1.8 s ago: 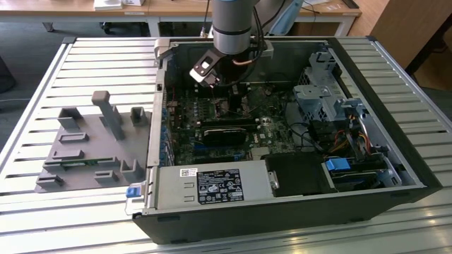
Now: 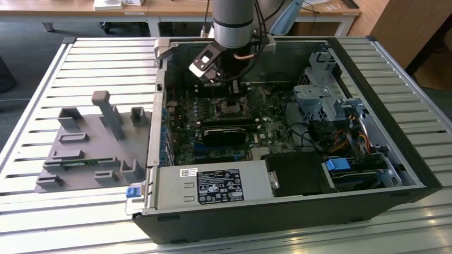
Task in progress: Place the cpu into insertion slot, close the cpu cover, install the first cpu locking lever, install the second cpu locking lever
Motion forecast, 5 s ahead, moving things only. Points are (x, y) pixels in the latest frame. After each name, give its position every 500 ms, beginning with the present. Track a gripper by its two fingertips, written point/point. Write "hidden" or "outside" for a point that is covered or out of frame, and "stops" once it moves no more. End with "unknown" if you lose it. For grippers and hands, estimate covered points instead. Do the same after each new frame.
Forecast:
gripper: (232, 110)/(230, 104) (231, 108)/(231, 107) (231, 107)/(231, 107) (231, 107)/(231, 106) (231, 106)/(231, 106) (231, 106)/(231, 106) (231, 105)/(231, 105) (231, 105)/(231, 104) (232, 104)/(232, 104) stops

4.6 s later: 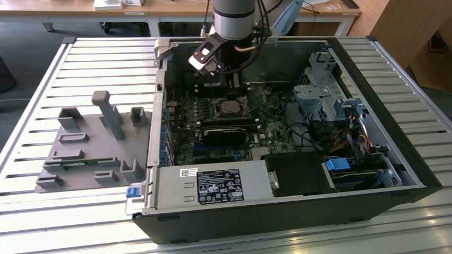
gripper: (232, 103)/(232, 103) (232, 100)/(232, 100) (232, 96)/(232, 96) (233, 93)/(233, 93) (233, 96)/(233, 95) (234, 98)/(234, 98) (236, 97)/(236, 97) (239, 97)/(239, 97) (241, 97)/(241, 97) (243, 97)/(243, 96) (245, 96)/(245, 96)

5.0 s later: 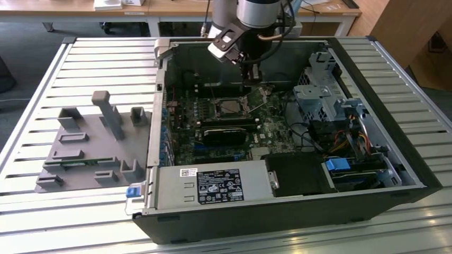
gripper: (245, 96)/(245, 96) (249, 96)/(249, 96) (250, 96)/(250, 96) (252, 96)/(252, 95) (255, 95)/(254, 95) (256, 95)/(256, 95) (257, 96)/(257, 95) (259, 96)/(259, 96) (261, 96)/(261, 96) (263, 96)/(263, 96) (265, 96)/(265, 96)

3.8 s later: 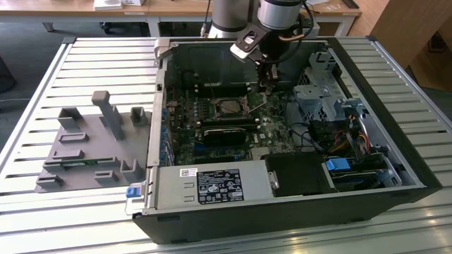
gripper: (260, 96)/(260, 96) (262, 96)/(262, 96) (264, 96)/(264, 96) (266, 96)/(266, 95) (267, 96)/(267, 96) (269, 96)/(269, 96) stops

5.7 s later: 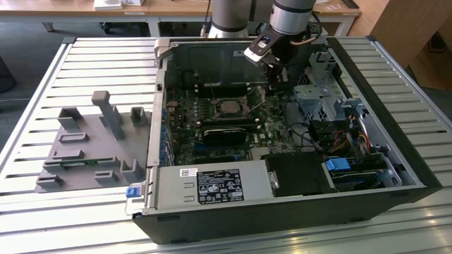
metal CPU socket cover: (254, 99) (254, 98) (253, 98) (252, 97) (250, 96) (249, 95) (247, 95) (245, 95) (243, 95) (235, 102) (230, 107)
gripper: (269, 99)/(269, 98) (266, 99)/(266, 99) (263, 99)/(263, 99) (261, 99)/(261, 99) (259, 99)/(259, 99) (256, 99)/(256, 99) (254, 100)/(254, 100) (251, 100)/(251, 100) (249, 101)/(249, 101) (247, 101)/(247, 101) (245, 102)/(245, 102)

